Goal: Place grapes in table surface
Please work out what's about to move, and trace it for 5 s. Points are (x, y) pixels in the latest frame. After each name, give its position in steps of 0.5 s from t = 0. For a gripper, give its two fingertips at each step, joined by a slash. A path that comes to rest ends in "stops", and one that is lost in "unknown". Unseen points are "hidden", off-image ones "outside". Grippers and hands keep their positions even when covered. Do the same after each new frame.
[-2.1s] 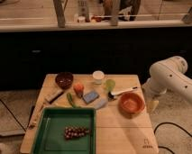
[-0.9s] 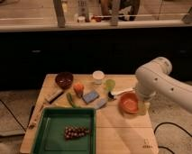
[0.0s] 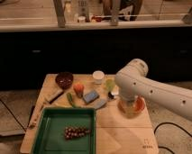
robot's right gripper: (130, 117)/(122, 95) (123, 119)/(114, 97) (119, 120)/(109, 99) (112, 122)/(101, 101) (105, 124)/(92, 104) (98, 126)/(85, 107) (94, 128)/(81, 109) (92, 129)/(79, 111) (91, 131)/(79, 112) (91, 134)/(79, 114) (90, 135)/(79, 115)

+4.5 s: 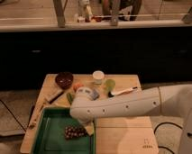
robot's right gripper: (91, 134)/(79, 114) (90, 135)/(79, 115) (89, 136)/(78, 116) (88, 136)/(78, 117) (88, 137)/(78, 117) (87, 137)/(77, 118) (87, 137)/(77, 118) stops

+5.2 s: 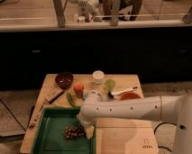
robot's right gripper: (88, 138)/(78, 119) (88, 137)/(78, 120) (87, 136)/(79, 121) (85, 130)/(82, 126) (84, 125)/(83, 123) (85, 127)/(82, 121) (86, 133)/(79, 116) (85, 129)/(81, 121) (84, 131)/(81, 123) (84, 129)/(83, 127) (85, 130)/(84, 128)

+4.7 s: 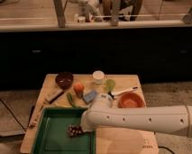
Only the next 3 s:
robot's right gripper: (84, 129)/(83, 127) (86, 132)/(84, 128) (87, 133)/(86, 128) (90, 133)/(89, 128) (87, 142)/(81, 122) (86, 144)/(79, 121) (85, 144)/(79, 123)

